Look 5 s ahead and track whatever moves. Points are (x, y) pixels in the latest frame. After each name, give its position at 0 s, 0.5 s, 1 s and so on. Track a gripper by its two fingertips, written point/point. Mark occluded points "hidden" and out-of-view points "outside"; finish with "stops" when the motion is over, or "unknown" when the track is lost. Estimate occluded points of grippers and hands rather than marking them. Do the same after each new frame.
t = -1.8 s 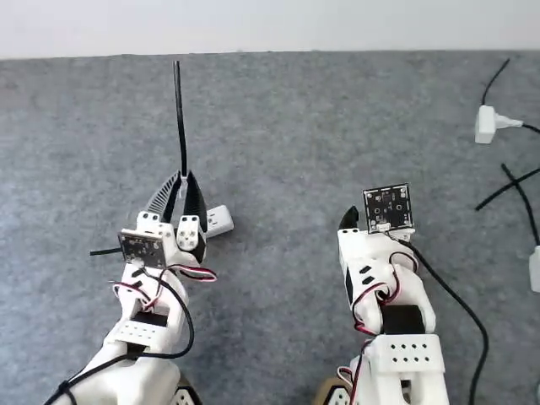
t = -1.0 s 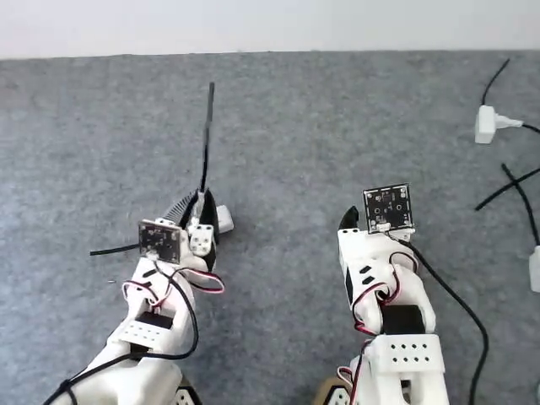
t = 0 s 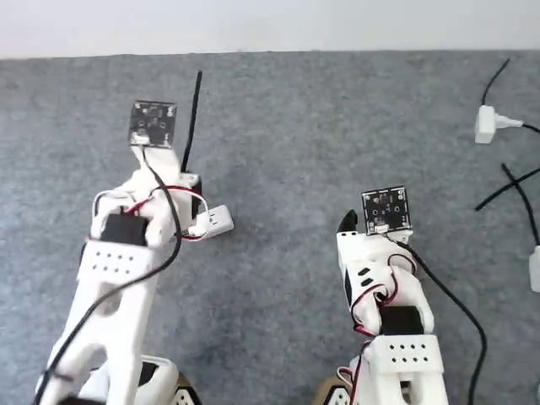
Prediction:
white plug with black cord: (186, 162) (197, 162) (218, 148) (228, 165) (225, 167) (224, 167) (240, 166) (241, 169) (221, 173) (227, 176) (229, 170)
left gripper: (179, 178)/(192, 178) (186, 181)/(200, 181) (207, 169)/(221, 170) (217, 186)/(231, 188) (216, 186)/(230, 188) (216, 181)/(229, 182) (229, 175)/(241, 177) (229, 176)/(241, 178) (213, 178)/(225, 180) (218, 179)/(230, 181) (218, 175)/(230, 177)
right gripper: (352, 209)/(382, 204) (348, 210)/(377, 204) (348, 210)/(377, 204) (348, 210)/(377, 204) (347, 210)/(376, 204) (346, 210)/(375, 204) (346, 210)/(375, 204) (346, 210)/(375, 204) (346, 210)/(375, 204) (346, 210)/(375, 204) (332, 219)/(361, 212)

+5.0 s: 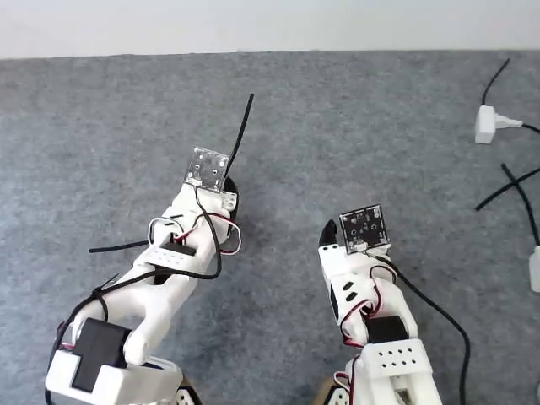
right gripper: (332, 219)/(361, 212) (331, 226)/(360, 219) (339, 249)/(369, 242) (348, 267)/(377, 261) (349, 290)/(378, 284) stops

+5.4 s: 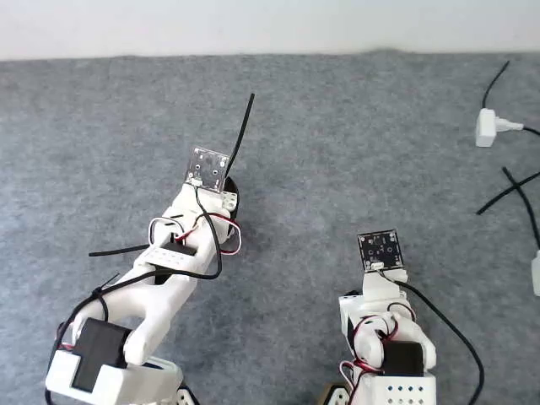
white plug with black cord: (229, 170) (234, 171) (235, 172) (235, 172) (235, 172) (234, 174) (234, 175) (232, 174) (229, 170) (222, 162) (210, 144)
left gripper: (218, 175)/(230, 177) (223, 176)/(235, 179) (224, 177)/(236, 179) (224, 177)/(236, 179) (224, 177)/(236, 180) (224, 179)/(236, 182) (224, 181)/(235, 183) (222, 179)/(234, 181) (218, 175)/(230, 177) (210, 168)/(223, 171) (198, 151)/(211, 155)
right gripper: (354, 290)/(382, 285) (354, 290)/(382, 285) (354, 290)/(382, 285) (354, 290)/(382, 285) (354, 290)/(382, 285) (354, 290)/(382, 285) (354, 290)/(382, 285) (354, 290)/(382, 285) (354, 290)/(382, 285) (367, 268)/(396, 265) (333, 255)/(360, 242)

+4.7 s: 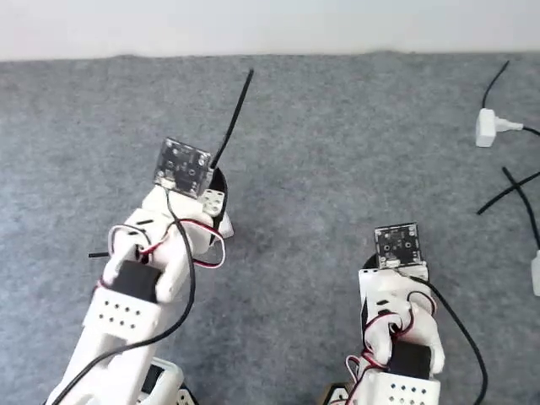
white plug with black cord: (218, 158) (205, 135) (251, 131) (332, 132) (375, 145) (397, 163) (405, 164) (382, 146) (329, 116) (284, 125) (262, 157)
left gripper: (206, 165)/(219, 168) (193, 142)/(207, 146) (239, 137)/(251, 143) (317, 134)/(333, 141) (359, 144)/(378, 153) (379, 161)/(398, 172) (387, 167)/(405, 179) (366, 155)/(384, 167) (314, 129)/(332, 137) (265, 149)/(282, 158) (235, 181)/(248, 192)
right gripper: (376, 253)/(405, 251) (304, 256)/(330, 236) (268, 241)/(286, 222) (289, 228)/(314, 210) (299, 222)/(328, 205) (307, 217)/(337, 202) (319, 205)/(349, 193) (320, 200)/(351, 189) (307, 207)/(338, 196) (326, 200)/(356, 192) (342, 196)/(370, 189)

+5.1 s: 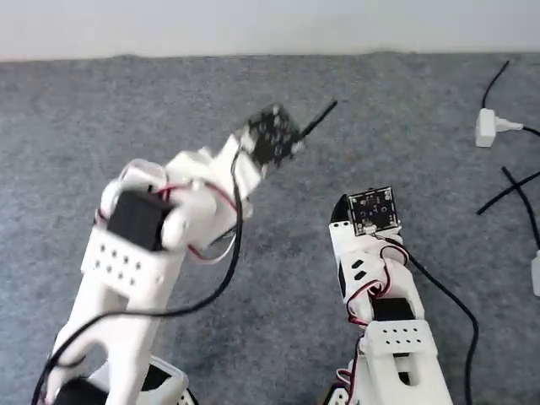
white plug with black cord: (259, 165) (251, 223) (240, 233) (230, 232) (240, 233) (259, 249) (276, 283) (271, 287) (232, 231) (224, 224) (222, 206)
left gripper: (230, 187)/(242, 198) (235, 215)/(241, 224) (228, 220)/(233, 229) (218, 220)/(223, 229) (228, 220)/(233, 229) (245, 233)/(251, 242) (260, 263)/(266, 273) (255, 267)/(260, 278) (216, 223)/(223, 231) (211, 216)/(219, 223) (210, 196)/(219, 203)
right gripper: (344, 195)/(372, 189) (343, 195)/(370, 188) (340, 195)/(366, 188) (336, 195)/(363, 188) (335, 195)/(361, 188) (335, 195)/(361, 188) (335, 195)/(361, 188) (331, 198)/(356, 190) (319, 205)/(344, 196) (316, 207)/(340, 197) (315, 208)/(339, 197)

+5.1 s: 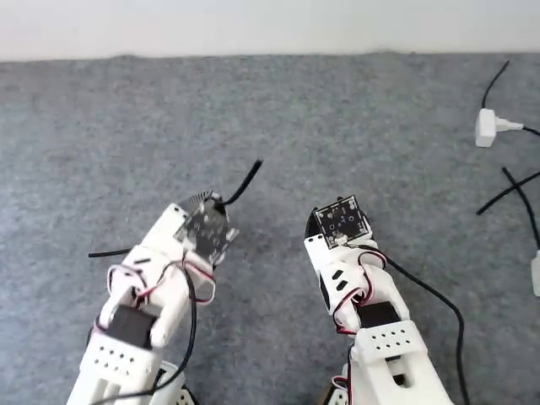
white plug with black cord: (221, 202) (208, 175) (215, 183) (222, 192) (230, 199) (239, 205) (248, 215) (259, 227) (246, 221) (241, 220) (253, 220)
left gripper: (209, 192)/(219, 198) (195, 191)/(207, 197) (202, 197)/(213, 203) (208, 203)/(219, 210) (215, 208)/(226, 215) (222, 212)/(232, 220) (233, 216)/(240, 225) (246, 220)/(250, 230) (230, 213)/(235, 223) (225, 212)/(231, 222) (236, 213)/(241, 223)

